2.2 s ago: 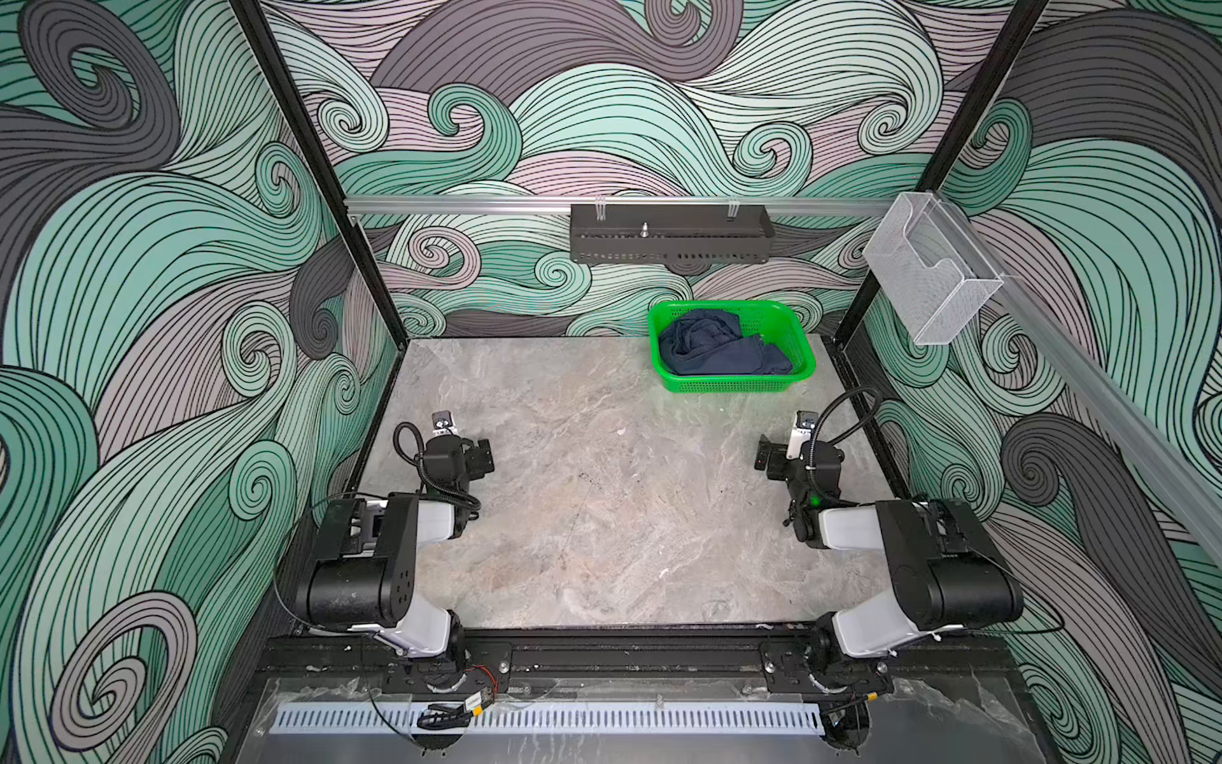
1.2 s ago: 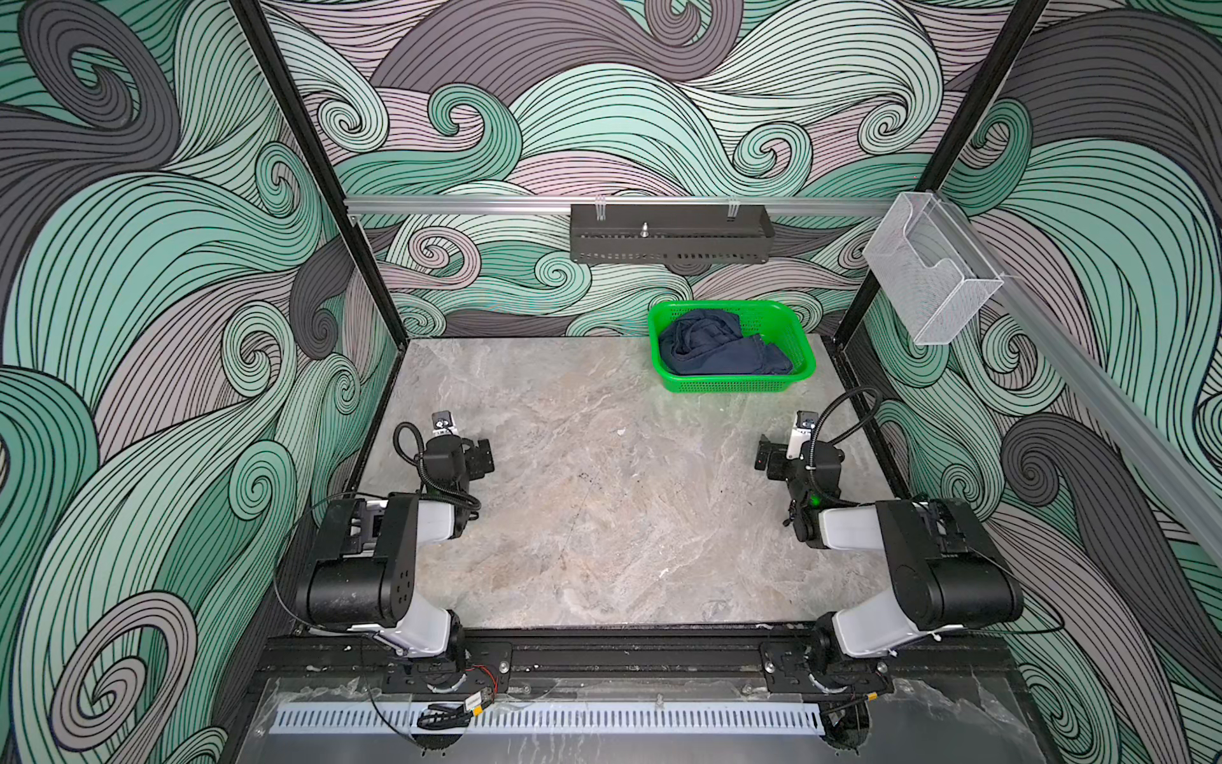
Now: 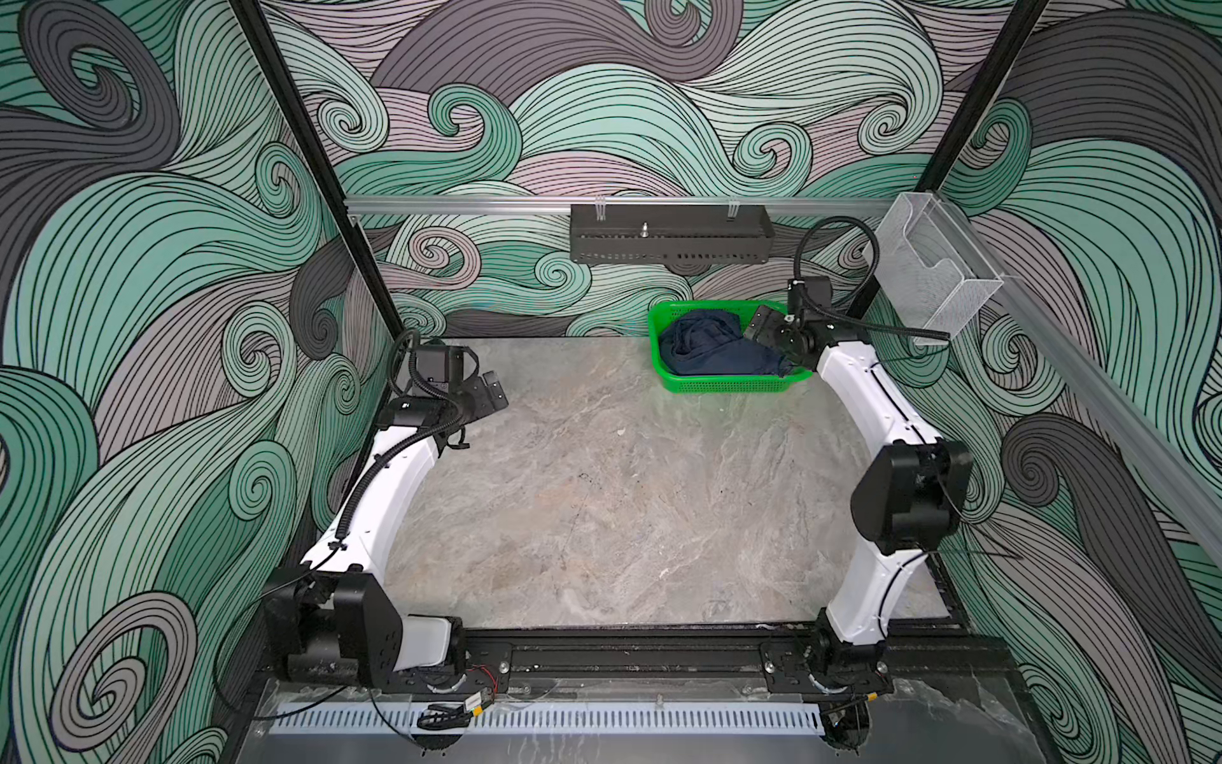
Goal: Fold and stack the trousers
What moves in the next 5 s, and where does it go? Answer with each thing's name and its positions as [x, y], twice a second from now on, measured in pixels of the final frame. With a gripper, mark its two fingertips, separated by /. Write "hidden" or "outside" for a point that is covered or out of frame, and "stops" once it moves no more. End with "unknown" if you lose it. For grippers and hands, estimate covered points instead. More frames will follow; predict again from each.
dark blue trousers: [720, 346] [720, 346] [717, 345] [711, 343] [714, 343] [759, 352] [784, 371] [708, 435] [639, 477] stops
left gripper: [495, 374]/[506, 403] [523, 374]/[534, 404] [546, 374]/[556, 405] [547, 376]/[556, 406] [545, 379]/[552, 408] [522, 386]/[529, 419] [503, 396]/[508, 434] [498, 412]/[501, 453] [504, 420]/[509, 458] [541, 414]/[548, 447] [610, 386]/[615, 414]
right gripper: [758, 309]/[747, 336] [736, 318]/[729, 344] [716, 329]/[713, 351] [711, 340]/[710, 354] [717, 340]/[717, 349] [769, 325]/[766, 335] [797, 327]/[793, 337] [721, 379]/[721, 393] [675, 401]/[677, 424] [689, 414]/[687, 443] [692, 428]/[689, 457]

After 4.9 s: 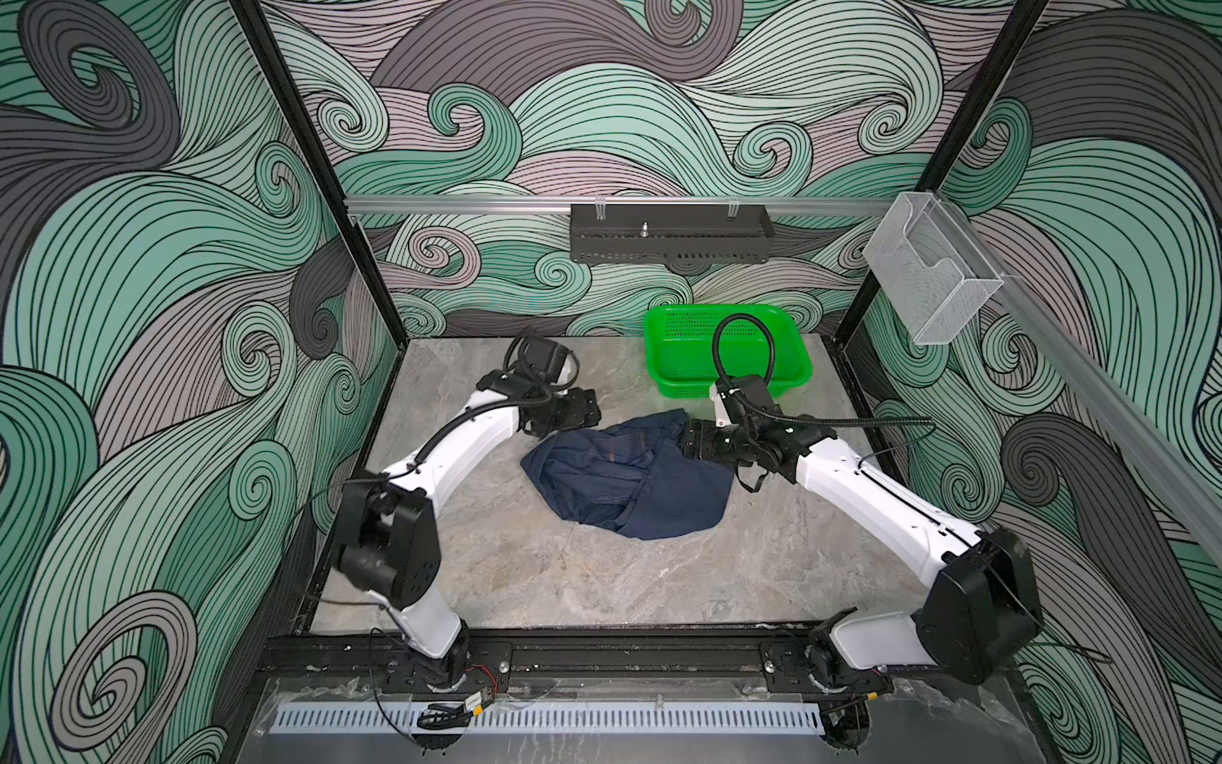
dark blue trousers: [632, 476] [632, 476] [626, 464] [609, 440] [595, 441] [609, 471] [611, 477] [614, 478] [619, 477] [633, 476] [654, 478]
left gripper: [592, 392]/[598, 420] [630, 406]/[630, 424] [623, 411]/[619, 418] [598, 367]/[592, 374] [581, 378]/[575, 386] [622, 472]/[615, 482] [588, 480]/[588, 505] [567, 485]/[570, 515] [553, 488]/[559, 516] [543, 495]/[555, 519] [556, 505]/[576, 520]
right gripper: [685, 426]/[684, 455] [708, 434]/[704, 464] [717, 437]/[711, 468] [711, 437]/[706, 467] [707, 434]/[702, 465] [731, 441]/[727, 470] [720, 468]/[712, 490] [715, 477]/[707, 494] [712, 473]/[708, 486] [719, 462]/[717, 472] [738, 446]/[736, 455]

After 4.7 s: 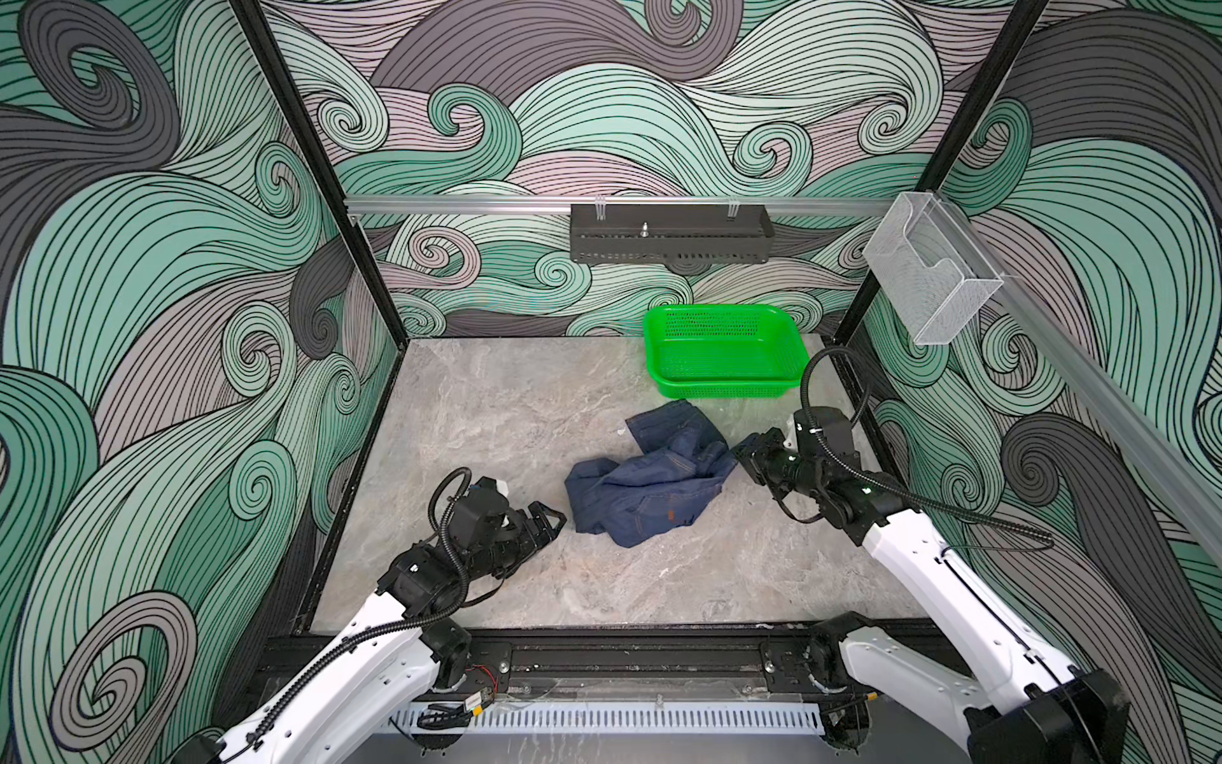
dark blue trousers: [653, 478] [655, 478] [655, 478] [661, 476] [684, 445] [708, 415] [722, 400] [729, 397] [712, 395] [658, 389] [640, 399]
left gripper: [544, 504]/[565, 521] [563, 506]/[582, 520] [573, 497]/[588, 506] [573, 493]/[580, 502] [620, 497]/[628, 513] [667, 501]/[676, 523] [697, 505]/[705, 528] [703, 503]/[710, 519] [663, 463]/[667, 473] [583, 384]/[584, 393] [552, 352]/[550, 362]
right gripper: [737, 447]/[735, 456] [739, 445]/[737, 455] [741, 441]/[739, 451] [752, 428]/[750, 437] [753, 366]/[752, 375] [754, 304]/[754, 313] [760, 278]/[760, 287] [768, 277]/[768, 286] [774, 291]/[775, 301] [782, 328]/[783, 337] [800, 365]/[802, 374]

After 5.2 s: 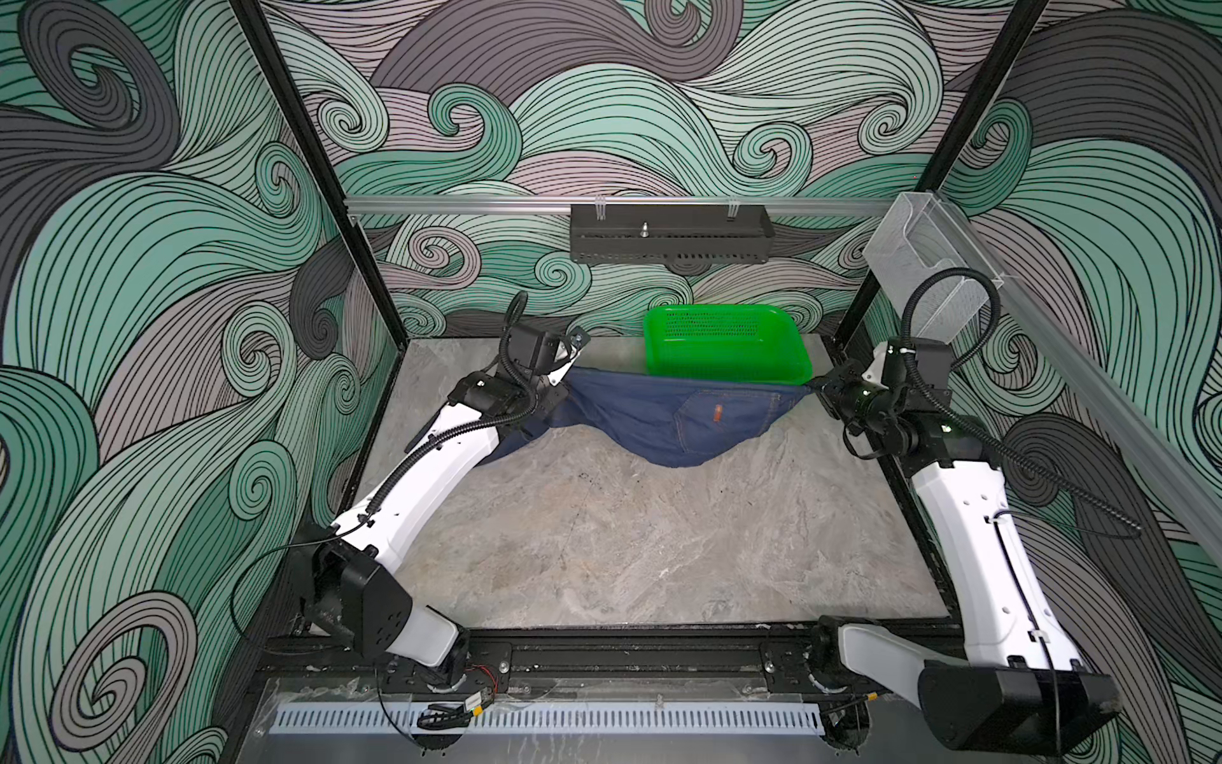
dark blue trousers: [653, 413] [657, 448] [659, 464] [659, 464] [659, 464] [659, 464] [639, 458] [603, 440] [610, 423] [624, 456] [615, 469]
left gripper: [569, 369]/[565, 378] [517, 427]/[521, 450] [482, 476]/[489, 496] [487, 477]/[490, 503] [492, 478]/[492, 505] [488, 471]/[489, 482] [441, 421]/[442, 431] [409, 372]/[409, 381] [407, 342]/[407, 352] [412, 465]/[412, 474] [409, 488]/[409, 497]
right gripper: [813, 380]/[815, 390] [828, 441]/[828, 451] [834, 469]/[834, 479] [832, 468]/[832, 477] [830, 466]/[830, 475] [830, 461]/[831, 471] [836, 444]/[838, 454] [842, 414]/[844, 424] [856, 379]/[856, 389] [846, 473]/[846, 483] [849, 500]/[849, 510]

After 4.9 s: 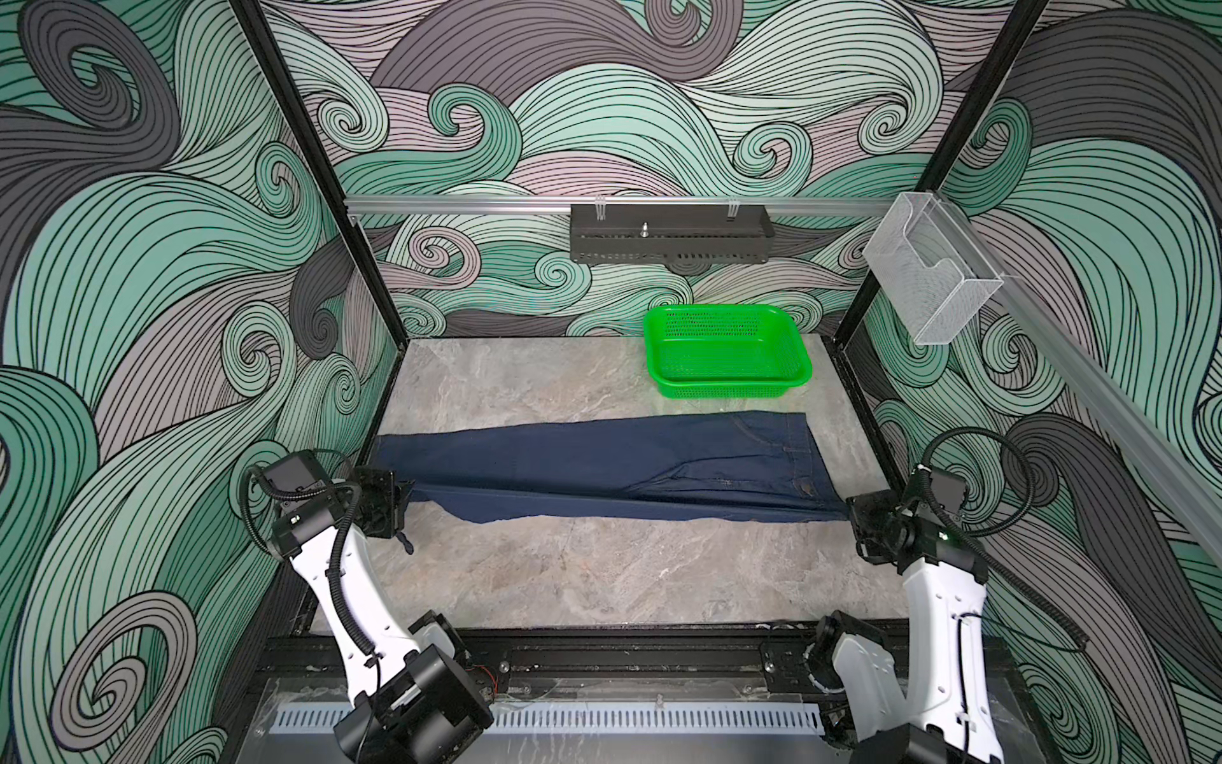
dark blue trousers: [615, 470] [618, 467] [619, 488] [614, 499] [609, 509] [607, 514] [607, 514] [609, 514] [614, 513] [619, 512] [635, 510]
left gripper: [409, 489]/[409, 499] [412, 483]/[412, 492] [413, 503]/[412, 517] [404, 490]/[400, 515] [395, 477]/[388, 513] [397, 474]/[388, 514] [402, 471]/[391, 512] [399, 460]/[389, 504] [397, 450]/[384, 497] [399, 439]/[383, 490] [404, 431]/[384, 489]
right gripper: [848, 502]/[848, 512] [856, 493]/[856, 502] [841, 520]/[843, 534] [824, 500]/[832, 528] [807, 481]/[820, 522] [785, 472]/[805, 521] [760, 474]/[787, 527] [760, 481]/[789, 535] [776, 475]/[804, 531] [756, 467]/[789, 523] [763, 474]/[796, 526]

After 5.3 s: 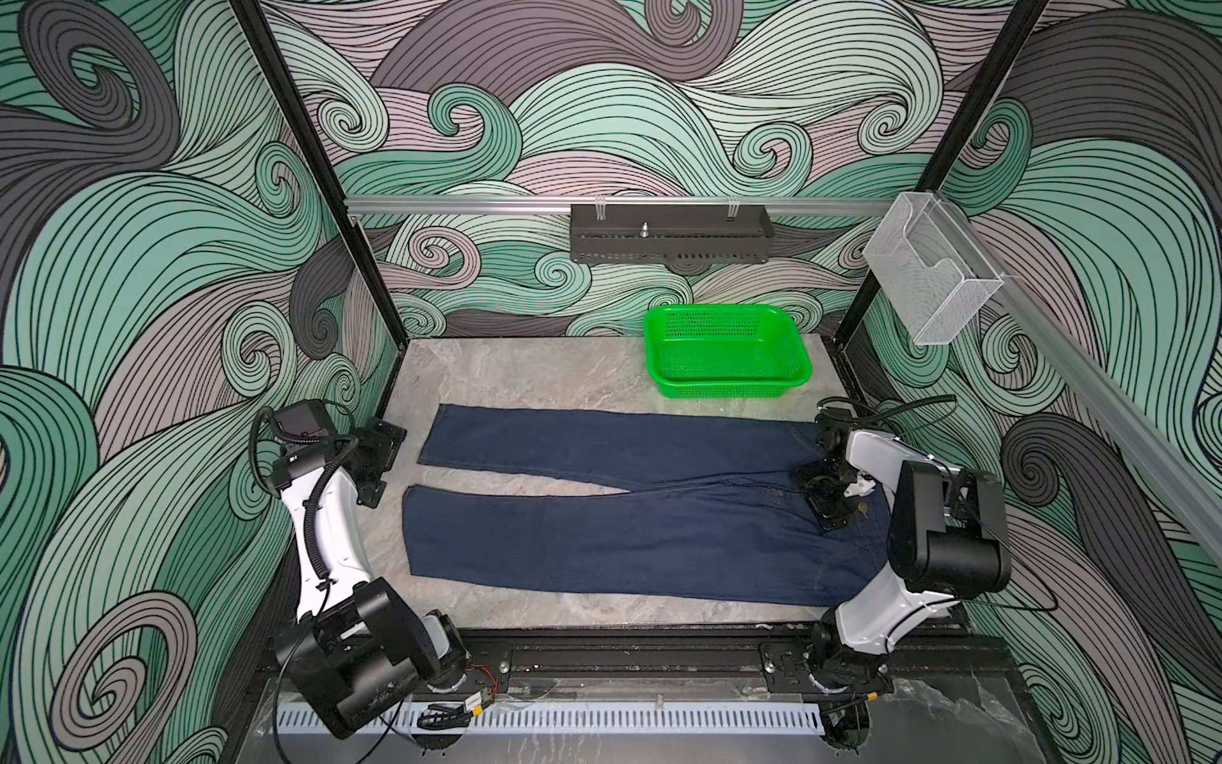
left gripper: [405, 430]/[382, 489] [412, 463]/[386, 514] [425, 495]/[403, 534] [429, 501]/[412, 543] [470, 490]/[447, 526] [491, 478]/[461, 506] [457, 488]/[434, 514] [443, 511]/[432, 525] [498, 495]/[488, 506] [535, 484]/[525, 494] [527, 487]/[516, 497]
right gripper: [796, 476]/[827, 525] [775, 469]/[812, 526] [755, 472]/[795, 531] stops

